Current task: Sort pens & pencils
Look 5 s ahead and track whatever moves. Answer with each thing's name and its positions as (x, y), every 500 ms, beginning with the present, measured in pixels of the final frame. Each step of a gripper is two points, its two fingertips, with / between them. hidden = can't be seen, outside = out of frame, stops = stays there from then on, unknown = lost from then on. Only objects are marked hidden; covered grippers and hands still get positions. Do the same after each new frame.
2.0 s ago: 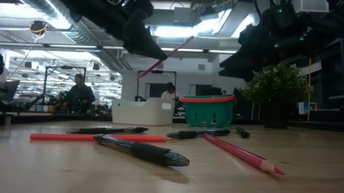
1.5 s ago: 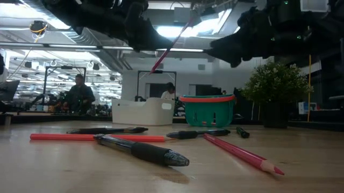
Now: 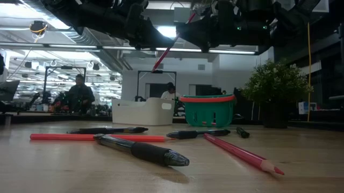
pink pencil: (174, 42) (176, 42) (176, 44) (181, 51) (195, 62) (207, 72) (212, 86) (207, 107) (207, 116) (207, 122) (207, 122)
robot's left gripper: (173, 44)/(173, 43) (175, 44)/(175, 44) (175, 45)/(176, 45) (168, 60)/(169, 60) (162, 67)/(164, 69) (161, 69)/(163, 70) (161, 69)/(163, 70) (161, 69)/(163, 70) (160, 71)/(161, 72) (159, 72)/(160, 74) (157, 72)/(159, 74)
robot's right gripper: (176, 29)/(176, 32) (176, 30)/(176, 31) (176, 31)/(176, 32) (178, 44)/(178, 44) (195, 53)/(196, 53) (204, 67)/(204, 67) (207, 80)/(208, 80) (203, 97)/(204, 97) (202, 99)/(205, 101) (198, 91)/(201, 93) (197, 75)/(199, 78)

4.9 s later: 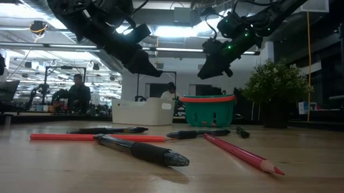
robot's left gripper: (157, 73)/(159, 75) (146, 60)/(146, 61) (126, 60)/(124, 58) (116, 69)/(112, 67) (110, 91)/(102, 89) (105, 114)/(97, 114) (90, 132)/(80, 134) (91, 143)/(82, 148) (99, 146)/(91, 150) (108, 145)/(100, 148) (100, 153)/(93, 157)
robot's right gripper: (197, 76)/(200, 78) (194, 72)/(195, 74) (187, 57)/(188, 60) (186, 50)/(187, 53) (187, 48)/(188, 51) (193, 64)/(195, 66) (191, 42)/(191, 46) (201, 14)/(201, 21) outside/(209, 6) outside/(208, 4) outside/(208, 4)

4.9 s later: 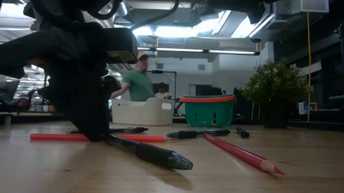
orange pencil: (102, 138) (102, 138) (104, 138) (105, 138) (91, 136) (95, 137) stops
robot's left gripper: (102, 149)/(95, 153) (96, 156)/(89, 159) (93, 157)/(93, 158) (93, 155)/(93, 155) (93, 132)/(93, 132) (92, 131)/(91, 131) (99, 130)/(93, 132) (90, 140)/(84, 142) (81, 151)/(75, 153) (78, 155)/(72, 158) (77, 155)/(71, 158)

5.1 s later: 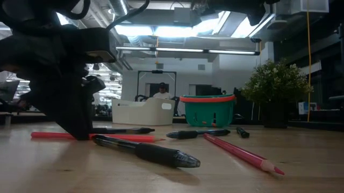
orange pencil: (97, 137) (96, 137) (97, 134) (111, 112) (122, 80) (126, 49) (131, 18) (133, 8) (135, 6) (138, 6) (140, 6)
robot's left gripper: (76, 155)/(71, 158) (75, 156)/(73, 157) (86, 141)/(85, 141) (103, 116)/(102, 117) (112, 79)/(111, 80) (118, 58)/(117, 59) (120, 21)/(120, 21) (125, 10)/(125, 10) (132, 6)/(132, 6) (138, 8)/(138, 8) (138, 9)/(138, 9)
robot's right gripper: outside/(209, 5) outside/(209, 5) outside/(209, 5) outside/(209, 5) (211, 10)/(209, 19) (205, 27)/(204, 34) (187, 18)/(188, 24) (171, 19)/(173, 23) (166, 18)/(171, 25) (158, 1)/(163, 12) outside/(161, 4)

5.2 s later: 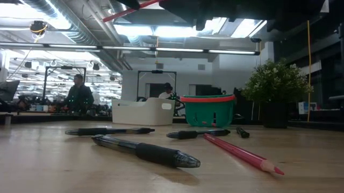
orange pencil: (141, 6) (141, 5) (140, 5) (140, 5) (146, 13) (163, 33) (184, 57) (205, 80) (208, 83) (207, 97) (204, 108)
robot's left gripper: (139, 8)/(138, 8) (140, 6)/(140, 6) (140, 5)/(139, 5) (141, 3)/(140, 2) (138, 17)/(136, 18) (124, 38)/(123, 41) (119, 61)/(118, 64) (117, 71)/(116, 74) (118, 72)/(118, 75) (120, 71)/(120, 74) (121, 71)/(121, 74)
robot's right gripper: outside/(160, 1) outside outside outside (159, 5)/(160, 6) (166, 35)/(167, 36) (196, 56)/(197, 55) (205, 74)/(206, 73) (208, 79)/(209, 79) (209, 89)/(209, 89) (207, 96)/(207, 95)

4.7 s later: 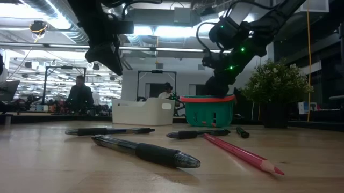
orange pencil: (205, 106) (203, 110) (204, 122) stops
robot's left gripper: (121, 71)/(120, 74) (121, 71)/(121, 74) (121, 71)/(121, 74) (121, 71)/(121, 74) (117, 50)/(116, 52) (102, 32)/(100, 31) (94, 31)/(93, 30) (88, 26)/(85, 24) (77, 22)/(72, 20) (70, 22)/(63, 19) (69, 24)/(62, 22)
robot's right gripper: (209, 93)/(209, 93) (207, 96)/(208, 96) (206, 96)/(208, 95) (205, 91)/(208, 89) (208, 63)/(211, 63) (211, 29)/(214, 33) (216, 44)/(220, 49) (196, 50)/(196, 50) (202, 76)/(204, 77) (209, 80)/(211, 82) (202, 80)/(216, 88)

